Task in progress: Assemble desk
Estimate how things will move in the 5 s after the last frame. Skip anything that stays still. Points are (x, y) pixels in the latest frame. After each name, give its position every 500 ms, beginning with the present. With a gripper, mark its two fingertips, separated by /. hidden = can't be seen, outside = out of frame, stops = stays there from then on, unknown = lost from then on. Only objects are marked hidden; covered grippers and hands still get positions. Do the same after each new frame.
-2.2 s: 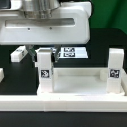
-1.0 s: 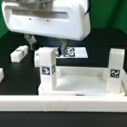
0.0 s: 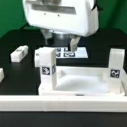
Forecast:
white desk top: (82, 84) (82, 84) (82, 84) (82, 84) (82, 84) (82, 84) (83, 83) (79, 79) (78, 78) (77, 76) (76, 75)
white tagged desk leg: (48, 69) (48, 69) (48, 69) (48, 69) (48, 69) (49, 69) (51, 69) (49, 67) (54, 68) (58, 69) (72, 67)
white tagged desk leg: (116, 71) (116, 71) (116, 71) (116, 71) (116, 71) (116, 71) (118, 68) (113, 63) (112, 60) (111, 57) (108, 51)
gripper: (52, 45)/(71, 50) (59, 48)/(75, 54) (65, 51)/(74, 57) (73, 53)/(75, 61) (74, 64)/(76, 74) (74, 69)/(75, 76) (73, 72)/(73, 73) (65, 70)/(65, 71) (60, 69)/(60, 70) (58, 69)/(58, 70) (54, 70)/(56, 70)

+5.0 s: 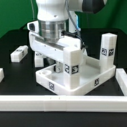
white desk top: (76, 75) (76, 75) (77, 71) (81, 71) (83, 71) (79, 70) (75, 70) (72, 69) (71, 70) (70, 71) (76, 78)
white tagged desk leg: (72, 67) (88, 64) (96, 61) (103, 57) (109, 54) (107, 51) (104, 48) (101, 46) hidden hidden hidden
white tagged desk leg: (108, 51) (101, 46) (94, 43) (90, 42) (86, 41) hidden hidden (54, 43) (47, 45) (45, 46) (48, 50)
white tagged desk leg: (39, 58) (39, 58) (39, 58) (39, 58) (39, 58) hidden hidden (36, 58) stops
gripper: (54, 70)/(56, 70) (54, 72)/(56, 72) (53, 72)/(56, 73) (57, 74)/(59, 74) (60, 75)/(62, 75) (63, 76)/(64, 76) (62, 77)/(63, 76) (70, 78)/(71, 77) (78, 80)/(78, 79) (78, 81)/(78, 80) (85, 89)/(84, 88)

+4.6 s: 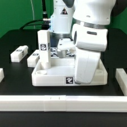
white desk top: (70, 72) (78, 79) (85, 83) stops
white tagged desk leg: (44, 46) (49, 51) (55, 53) (55, 54) (54, 54) stops
gripper: (78, 82)/(78, 81) (87, 90)/(87, 89) (95, 91)/(95, 90) (93, 86)/(91, 75) (77, 76)/(77, 66) (67, 74)/(74, 64) (57, 71)/(75, 64) (37, 67)/(64, 65) (35, 65)/(62, 67) (3, 61)/(27, 63) outside/(16, 61)

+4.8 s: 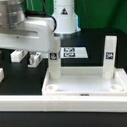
white tagged desk leg: (36, 58) (36, 58) (36, 58) (36, 58) (36, 58) (36, 58) (36, 58) (36, 58) (37, 58) (37, 57) (33, 56)
gripper: (3, 60)/(26, 63) (0, 56)/(18, 59) (8, 58)/(25, 61) (12, 56)/(28, 59) (13, 55)/(28, 57) (18, 54)/(33, 56) (21, 56)/(36, 58) (24, 59)/(38, 61) (26, 61)/(37, 63) (28, 61)/(35, 62) (23, 59)/(30, 60)

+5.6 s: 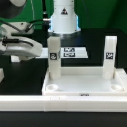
white tagged desk leg: (28, 53) (26, 54) (24, 54) (28, 50) (33, 45) (50, 51) (67, 57) (87, 55) (104, 58) (111, 60) (118, 63)
gripper: (20, 55)/(28, 55) (14, 49)/(23, 49) (13, 49)/(22, 49) (12, 47)/(22, 47) (24, 32)/(35, 31) (38, 33)/(51, 32) (61, 37)/(74, 36) (87, 36)/(101, 35) (98, 38)/(112, 37) (114, 40)/outside (116, 43)/outside

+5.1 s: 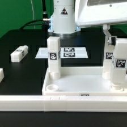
white tagged desk leg: (120, 63) (119, 66) (119, 67) (118, 67) (118, 67) (118, 67) (118, 67) (118, 68) (118, 68) (118, 68) (117, 68)
gripper: (115, 44)/outside (115, 48)/outside (114, 48)/outside (105, 47)/outside (103, 42)/outside (103, 46)/outside (104, 52)/outside (111, 56)/outside (113, 56)/(126, 56) (111, 55)/(124, 57) (111, 54)/(118, 58)

